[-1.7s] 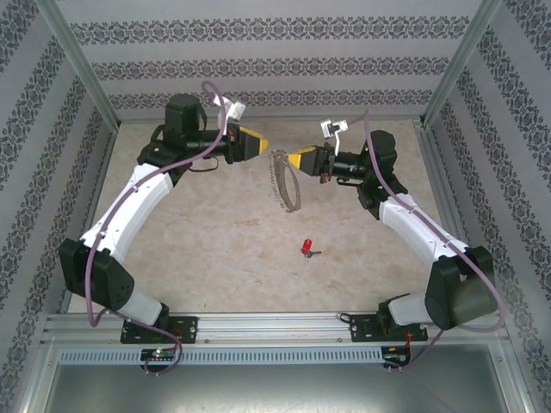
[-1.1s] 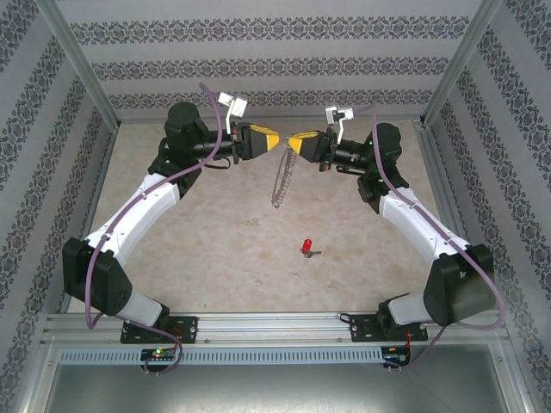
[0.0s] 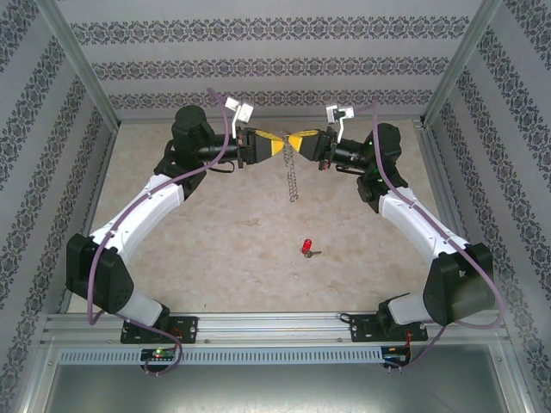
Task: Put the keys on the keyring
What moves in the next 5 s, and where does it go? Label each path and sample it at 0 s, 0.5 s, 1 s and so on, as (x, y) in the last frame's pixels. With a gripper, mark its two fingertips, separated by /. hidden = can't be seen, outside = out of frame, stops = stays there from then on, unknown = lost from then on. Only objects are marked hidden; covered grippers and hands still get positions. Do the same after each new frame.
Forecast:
large metal keyring with small rings: (290, 168) (291, 168) (288, 170) (293, 188) (296, 196) stops
robot's left gripper: (282, 143)/(282, 144) (287, 144)/(288, 146) (289, 144)/(289, 144) (286, 149)/(286, 149) (273, 156)/(280, 162) (286, 159)/(293, 163) (285, 164)/(292, 168) (283, 162)/(290, 165) stops
robot's right gripper: (290, 139)/(290, 139) (289, 139)/(289, 139) (290, 138)/(290, 138) (299, 139)/(301, 135) (321, 153)/(326, 159) (319, 170)/(325, 176) (313, 178)/(322, 182) (312, 185)/(321, 188) stops

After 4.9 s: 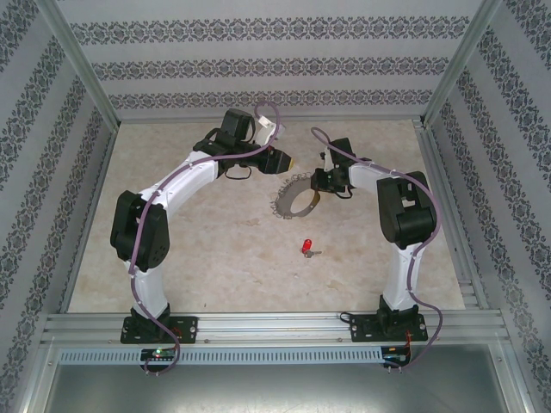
large metal keyring with small rings: (296, 196) (294, 189) (288, 200) (279, 187) (271, 193) (263, 215) (258, 227) stops
robot's left gripper: (286, 160)/(292, 164) (285, 158)/(291, 162) (277, 151)/(285, 156) (275, 159)/(279, 164) (271, 165)/(275, 170) stops
robot's right gripper: (314, 186)/(320, 187) (318, 186)/(318, 186) (309, 184)/(310, 184) (295, 164)/(295, 164) (287, 170)/(288, 170) (271, 203)/(271, 203) (279, 211)/(279, 211) (280, 209)/(287, 210) (284, 214)/(289, 215) stops

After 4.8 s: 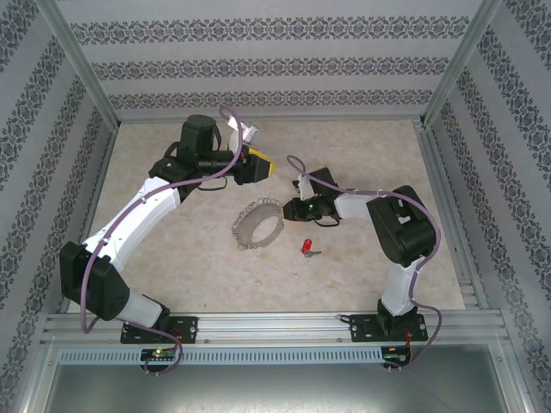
large metal keyring with small rings: (258, 225) (260, 220) (262, 215) (274, 196) (280, 193) (277, 192) (280, 193) (283, 195) (283, 202) (280, 203) (279, 199)
robot's left gripper: (269, 161)/(275, 166) (269, 161)/(275, 167) (269, 161)/(275, 167) (266, 162)/(272, 167) (268, 165)/(273, 171) (275, 170)/(277, 176) (287, 160)/(288, 165) (286, 160)/(287, 165) (286, 174)/(287, 179) stops
robot's right gripper: (283, 215)/(287, 215) (283, 215)/(285, 215) (283, 211)/(283, 210) (286, 186)/(286, 185) (298, 173)/(298, 173) (293, 172)/(293, 172) (284, 180)/(284, 180) (299, 177)/(299, 176) (296, 179)/(296, 178) stops

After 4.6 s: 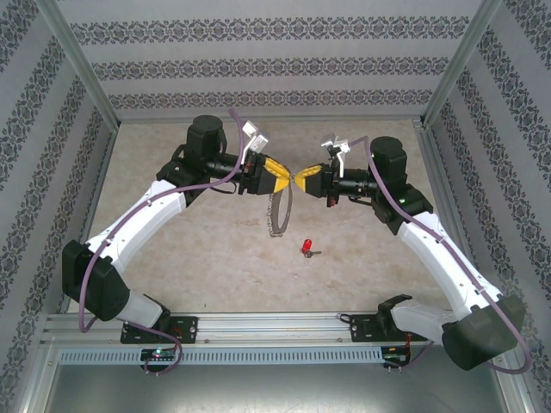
large metal keyring with small rings: (280, 203) (279, 198) (249, 224) (244, 236) (242, 238) (245, 227) (274, 204) (282, 197) (275, 198) stops
robot's left gripper: (289, 177)/(288, 183) (289, 173)/(289, 180) (271, 161)/(276, 168) (266, 162)/(272, 170) (266, 162)/(272, 170) (262, 168)/(268, 174) (254, 172)/(259, 177) (265, 174)/(267, 180) (272, 176)/(273, 181) (275, 174)/(276, 179) (276, 172)/(277, 179)
robot's right gripper: (295, 180)/(295, 179) (293, 175)/(293, 175) (256, 202)/(256, 202) (263, 214)/(263, 214) (267, 225)/(267, 225) (264, 208)/(265, 208) (277, 182)/(277, 181) (281, 175)/(281, 175) stops

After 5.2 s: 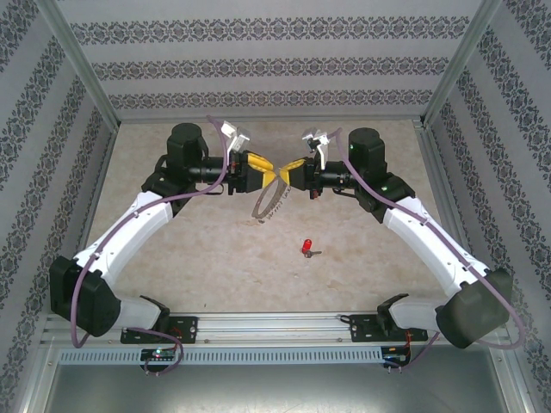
key with red tag: (309, 250) (309, 250) (309, 250) (309, 250) (309, 250) (309, 250) (309, 250) (309, 250) (308, 250) (302, 244) (302, 234)
robot's right gripper: (280, 174)/(280, 173) (280, 174)/(280, 174) (278, 175)/(279, 174) (279, 174)/(279, 174) (279, 174)/(280, 173) (291, 166)/(298, 159) (308, 210)/(318, 211) (299, 247)/(308, 246) (300, 251)/(305, 250) (303, 247)/(303, 247) (312, 224)/(313, 224)

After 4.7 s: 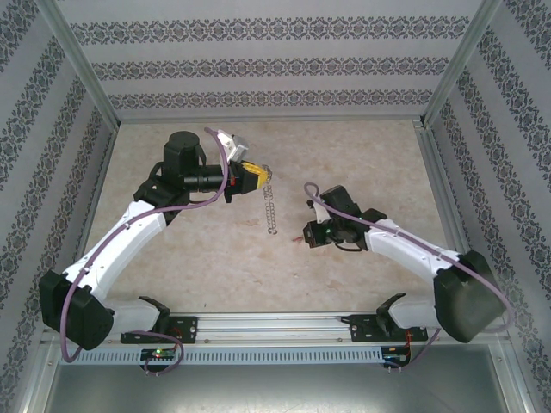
large metal keyring with small rings: (269, 200) (267, 198) (263, 200) (270, 210) (275, 211) (280, 208) (282, 210) (286, 213) (287, 212) stops
key with red tag: (299, 239) (304, 231) (307, 225) (300, 200) (300, 196) (295, 197) (292, 196) stops
robot's left gripper: (266, 176)/(266, 176) (263, 174)/(263, 175) (263, 177)/(263, 177) (266, 190)/(266, 190) (270, 191)/(271, 191) (281, 189)/(281, 189) (285, 192)/(285, 192) (286, 192)/(286, 193) (286, 194)/(286, 194) (287, 193)/(287, 193) (287, 189)/(287, 189)
robot's right gripper: (306, 236)/(306, 236) (313, 222)/(314, 222) (312, 221)/(313, 221) (306, 197)/(307, 196) (306, 191)/(306, 190) (301, 192)/(301, 191) (297, 190)/(297, 189) (292, 192)/(293, 191) (293, 190)/(293, 189) (296, 191)/(297, 191) (302, 193)/(303, 193)

